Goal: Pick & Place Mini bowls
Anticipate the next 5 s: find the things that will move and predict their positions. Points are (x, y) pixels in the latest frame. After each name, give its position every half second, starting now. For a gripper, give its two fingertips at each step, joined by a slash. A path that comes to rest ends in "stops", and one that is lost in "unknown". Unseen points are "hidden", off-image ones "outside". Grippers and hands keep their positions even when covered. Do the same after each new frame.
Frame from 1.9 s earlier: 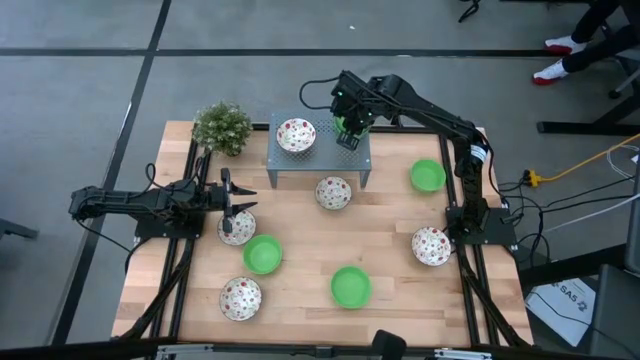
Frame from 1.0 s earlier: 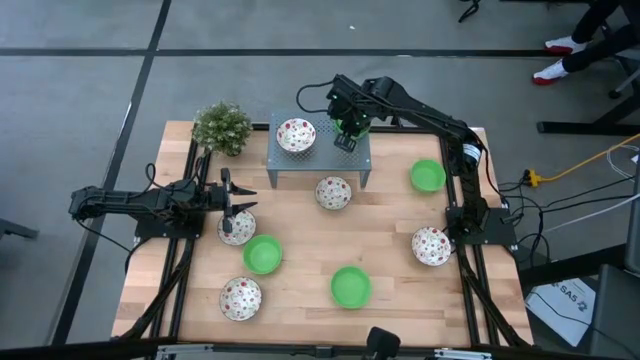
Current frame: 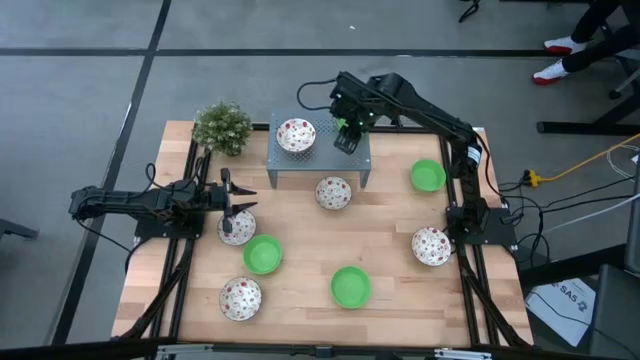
green plastic bowl: (262, 254) (262, 254) (262, 254) (262, 254) (262, 254) (262, 254) (262, 254) (262, 254) (263, 255) (265, 259) (274, 263)
robot's left gripper: (257, 194)/(258, 203) (257, 194)/(258, 203) (256, 190)/(256, 198) (248, 177)/(246, 181) (258, 200)/(256, 206) (268, 232)/(267, 240) (265, 275)/(266, 283) (268, 277)/(270, 285) (268, 270)/(269, 278) (267, 273)/(268, 274) (275, 278)/(275, 278)
robot's right gripper: (346, 136)/(350, 129) (344, 165)/(347, 157) (346, 186)/(348, 178) (348, 212)/(349, 203) (349, 223)/(350, 213) (353, 238)/(353, 228) (369, 273)/(366, 261) (370, 274)/(368, 262) (369, 274)/(368, 262) (366, 268)/(366, 256) (364, 266)/(362, 254)

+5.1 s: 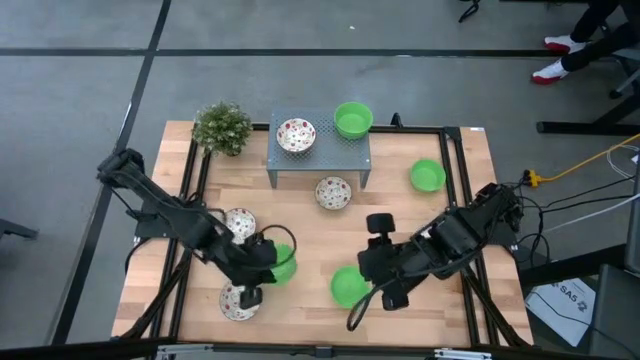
green plastic bowl: (278, 264) (292, 276) (302, 278) (308, 272) (319, 235) (325, 192) (327, 147) (346, 118) (351, 114) stops
robot's left gripper: (276, 280)/(276, 280) (281, 296)/(281, 296) (290, 291)/(290, 291) (296, 280)/(295, 282) (309, 229)/(306, 239) (309, 184)/(309, 195) (304, 170)/(305, 180) (289, 158)/(291, 169) (283, 138)/(287, 148) (280, 130)/(284, 139) (278, 127)/(283, 137)
robot's right gripper: (361, 268)/(359, 256) (327, 273)/(321, 261) (317, 274)/(309, 264) (322, 282)/(320, 280) (337, 258)/(337, 258) (328, 208)/(328, 208) (322, 160)/(322, 160) (336, 124)/(337, 123) (341, 116)/(342, 116) (340, 122)/(340, 122) (340, 126)/(344, 122)

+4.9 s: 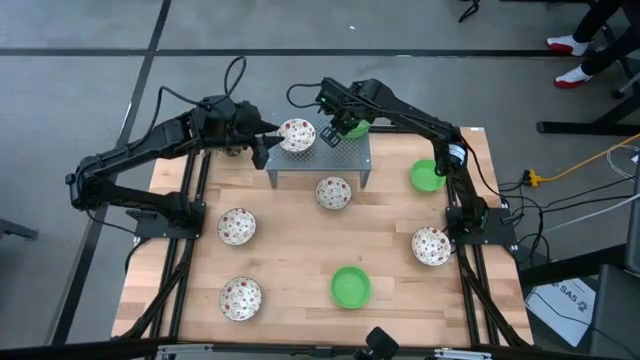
robot's left gripper: (279, 128)/(284, 138) (278, 127)/(283, 137) (278, 127)/(283, 137) (278, 125)/(283, 135) (286, 134)/(290, 144) (278, 188)/(278, 199) (252, 208)/(255, 219) (248, 220)/(249, 231) (236, 234)/(238, 245) (230, 235)/(231, 246) (238, 234)/(238, 241)
robot's right gripper: (342, 124)/(344, 122) (338, 129)/(344, 122) (344, 123)/(347, 120) (342, 130)/(342, 129) (338, 138)/(339, 136) (347, 189)/(347, 188) (356, 207)/(355, 206) (354, 216)/(354, 216) (352, 227)/(352, 227) stops

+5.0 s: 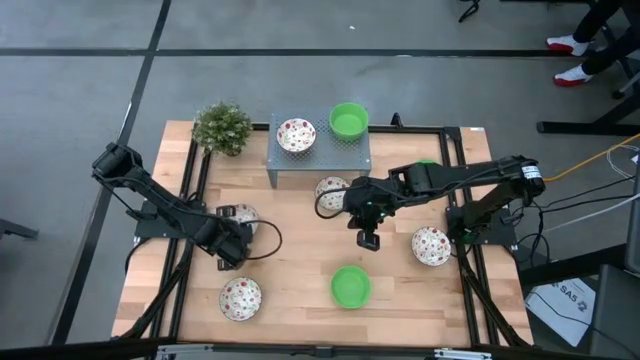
floral patterned bowl: (241, 222) (244, 224) (247, 229) (265, 209) (282, 188) (288, 153) (292, 127) (293, 120) (294, 124) (298, 133) (295, 131)
robot's left gripper: (238, 234)/(238, 241) (244, 244)/(244, 244) (245, 244)/(245, 244) (257, 235)/(257, 235) (274, 205)/(274, 205) (277, 151)/(277, 151) (290, 143)/(290, 143) (292, 139)/(292, 139) (292, 141)/(292, 142) stops

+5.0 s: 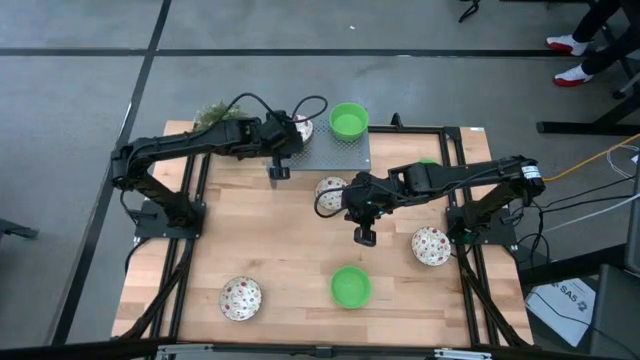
robot's left gripper: (293, 145)/(293, 145) (293, 142)/(293, 145) (295, 147)/(296, 156) (286, 194)/(284, 203) (266, 233)/(266, 241) (247, 287)/(247, 294) (241, 310)/(242, 317) (244, 311)/(244, 318) (246, 311)/(246, 318) (252, 317)/(253, 324) (251, 316)/(253, 323)
robot's right gripper: (345, 218)/(346, 216) (346, 218)/(346, 216) (346, 218)/(346, 216) (344, 221)/(345, 219) (346, 233)/(346, 227) (360, 265)/(359, 251) (367, 278)/(366, 263) stops

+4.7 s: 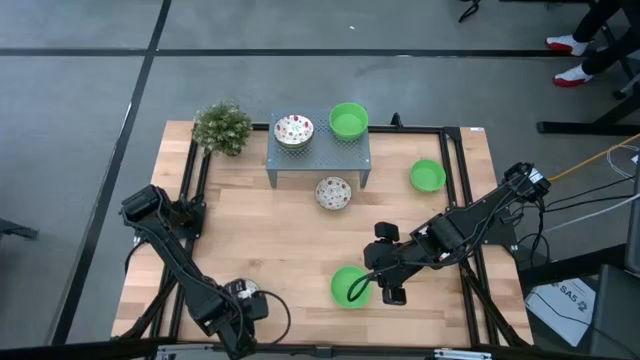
floral patterned bowl: (240, 298) (241, 297) (242, 295) (244, 291) (248, 276) (263, 241) (280, 192) (287, 150) (285, 124) (283, 112) (288, 117)
robot's left gripper: (252, 317)/(253, 324) (251, 316)/(253, 323) (254, 312)/(255, 319) (252, 306)/(253, 307) (257, 290)/(257, 290) (277, 255)/(277, 255) (287, 205)/(287, 205) (291, 162)/(291, 162) (286, 136)/(286, 136) (284, 128)/(284, 128) (287, 129)/(287, 129)
robot's right gripper: (368, 278)/(367, 263) (367, 276)/(366, 260) (366, 274)/(365, 258) (365, 273)/(364, 257) (365, 273)/(364, 257) (364, 269)/(364, 254) (363, 264)/(363, 248) (356, 234)/(358, 220) (351, 203)/(356, 190) (350, 183)/(356, 171) (353, 169)/(359, 157)

